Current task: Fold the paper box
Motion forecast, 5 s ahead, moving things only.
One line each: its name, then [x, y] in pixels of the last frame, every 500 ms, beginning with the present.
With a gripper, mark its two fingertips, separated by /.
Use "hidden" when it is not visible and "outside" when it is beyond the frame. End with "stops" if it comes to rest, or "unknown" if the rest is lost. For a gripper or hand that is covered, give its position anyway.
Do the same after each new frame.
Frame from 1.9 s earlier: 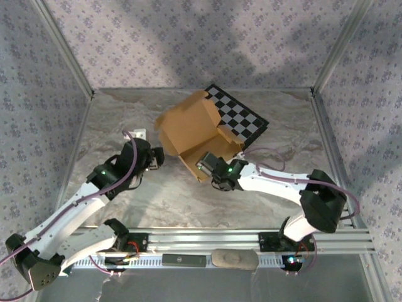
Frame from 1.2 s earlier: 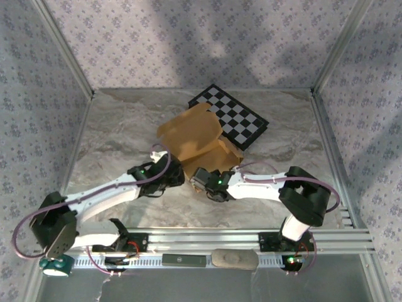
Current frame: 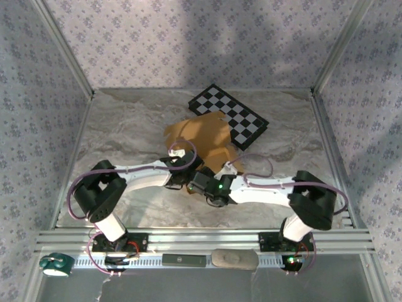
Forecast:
brown cardboard box: [203, 151] [198, 162] stops
robot's left gripper: [184, 175]/[184, 175] [170, 178]/[170, 178] stops
robot's right gripper: [205, 174]/[218, 186] [240, 167]/[253, 176] [239, 179]/[245, 186] [229, 171]/[235, 180] [226, 167]/[233, 176] [225, 173]/[232, 181] [219, 175]/[228, 183] [216, 174]/[222, 179] [217, 177]/[224, 181] [217, 179]/[224, 182] [215, 181]/[224, 184]

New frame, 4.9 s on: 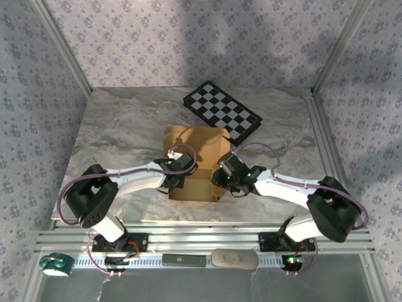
robot's left gripper: [171, 178]/[171, 178] [171, 178]/[171, 178] [173, 176]/[173, 176] [174, 177]/[174, 177] [174, 176]/[174, 176] [166, 171]/[173, 171] [181, 204]/[187, 206] [198, 198]/[204, 206] [198, 196]/[202, 205] [201, 197]/[204, 206] [199, 196]/[203, 210]

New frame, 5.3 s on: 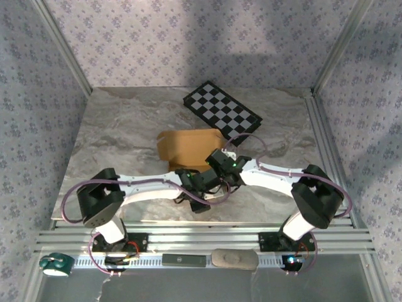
robot's left gripper: [199, 195]/[203, 207] [203, 196]/[205, 202] [214, 193]/[216, 204] [226, 197]/[227, 206] [193, 192]/[196, 199] [184, 199]/[189, 208] [188, 202]/[188, 202] [192, 205]/[192, 205] [195, 205]/[195, 205] [193, 210]/[193, 211] [193, 209]/[193, 209]
robot's right gripper: [218, 179]/[225, 180] [220, 177]/[230, 178] [226, 168]/[236, 170] [239, 171]/[250, 175] [234, 166]/[245, 170] [245, 162]/[255, 166] [243, 163]/[253, 167] [227, 170]/[236, 175] [223, 165]/[231, 173] [221, 170]/[228, 177] [221, 175]/[230, 182]

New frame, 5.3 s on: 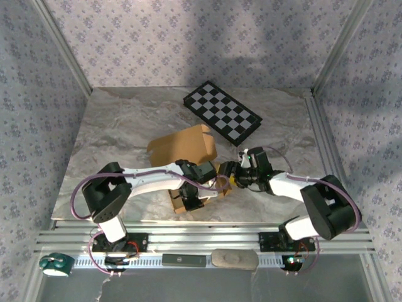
robot's left gripper: [194, 208]/[194, 208] [193, 209]/[193, 209] [192, 209]/[192, 209] [192, 209]/[192, 209] [190, 210]/[190, 210] [187, 210]/[187, 210] [185, 210]/[185, 210] [187, 209]/[187, 210] [189, 209]/[189, 210] [189, 209]/[189, 209] [187, 205]/[188, 208]
robot's right gripper: [217, 172]/[226, 179] [214, 172]/[222, 178] [210, 176]/[218, 179] [210, 180]/[216, 180] [210, 181]/[215, 180] [212, 181]/[216, 180] [212, 181]/[218, 180] [214, 181]/[221, 179] [215, 181]/[223, 180] [215, 181]/[224, 179] [218, 181]/[218, 181]

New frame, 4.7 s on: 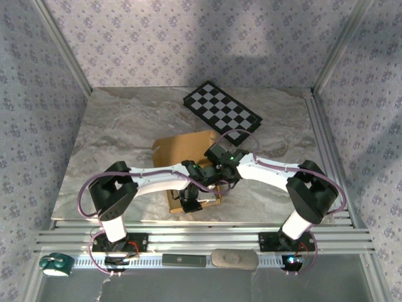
brown cardboard box: [188, 170] [189, 170] [181, 167] [178, 166] [187, 170] [197, 169] [198, 169] [198, 171] [202, 173] [205, 175] [206, 176]
robot's left gripper: [189, 209]/[189, 209] [186, 202]/[189, 209] [181, 193]/[189, 208] [184, 187]/[197, 203] [187, 180]/[201, 196] [170, 180]/[188, 189] [170, 192]/[182, 196] [178, 194]/[185, 196] [178, 194]/[182, 195] stops
robot's right gripper: [215, 181]/[222, 180] [218, 181]/[219, 181] [211, 178]/[211, 177] [208, 180]/[209, 180] [213, 180]/[213, 180] [226, 179]/[226, 179] [226, 180]/[226, 179] [225, 180]/[226, 180] [223, 185]/[229, 184] [224, 189]/[233, 187] [220, 189]/[234, 188]

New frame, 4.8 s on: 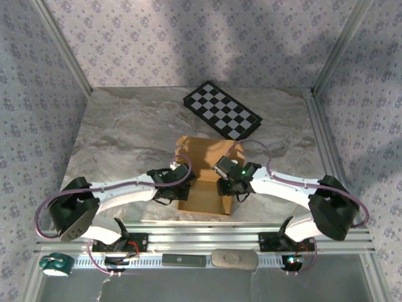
brown cardboard box: [207, 176] [205, 175] [203, 173] [203, 173] [201, 171] [200, 172] [200, 171] [200, 171] [199, 168] [198, 164] [196, 161]
robot's left gripper: [181, 192]/[181, 192] [179, 192]/[179, 192] [179, 192]/[179, 192] [178, 192]/[178, 192] [178, 191]/[178, 191] [176, 191]/[176, 191] [176, 190]/[176, 190] [176, 190]/[176, 190] [176, 189]/[176, 189] [174, 186]/[174, 186] [168, 178]/[178, 178]
robot's right gripper: [222, 190]/[233, 189] [219, 185]/[234, 184] [222, 190]/[232, 189] [225, 191]/[228, 190] [226, 188]/[227, 188] [224, 189]/[228, 188] [220, 189]/[230, 188] [225, 191]/[227, 191] [227, 190]/[227, 190] [219, 186]/[229, 184] [231, 163]/[239, 164]

